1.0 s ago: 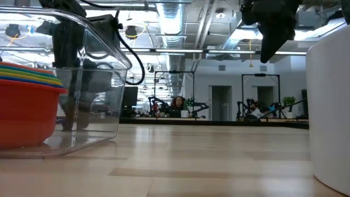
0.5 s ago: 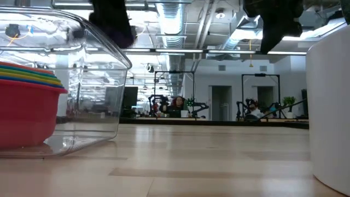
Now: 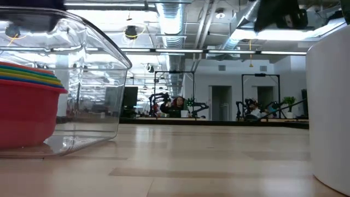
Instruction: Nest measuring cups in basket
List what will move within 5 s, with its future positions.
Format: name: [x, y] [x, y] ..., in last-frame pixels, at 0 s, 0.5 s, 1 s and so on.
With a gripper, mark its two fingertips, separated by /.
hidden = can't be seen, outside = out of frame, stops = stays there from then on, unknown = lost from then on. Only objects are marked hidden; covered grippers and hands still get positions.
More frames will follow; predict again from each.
dark purple measuring cup: [32, 16] [19, 48] [10, 77] stops
robot's left gripper: outside outside outside [32, 28]/[5, 11] outside outside [88, 2]/outside [96, 22]/[92, 12] [100, 37]/[98, 28] [100, 55]/[99, 47] [96, 69]/[94, 63]
robot's right gripper: [257, 32]/[258, 34] [244, 7]/[245, 9] [243, 6]/[244, 8] [241, 6]/[242, 8] outside outside outside outside outside/[300, 2] [283, 33]/[281, 34] [280, 47]/[279, 48]

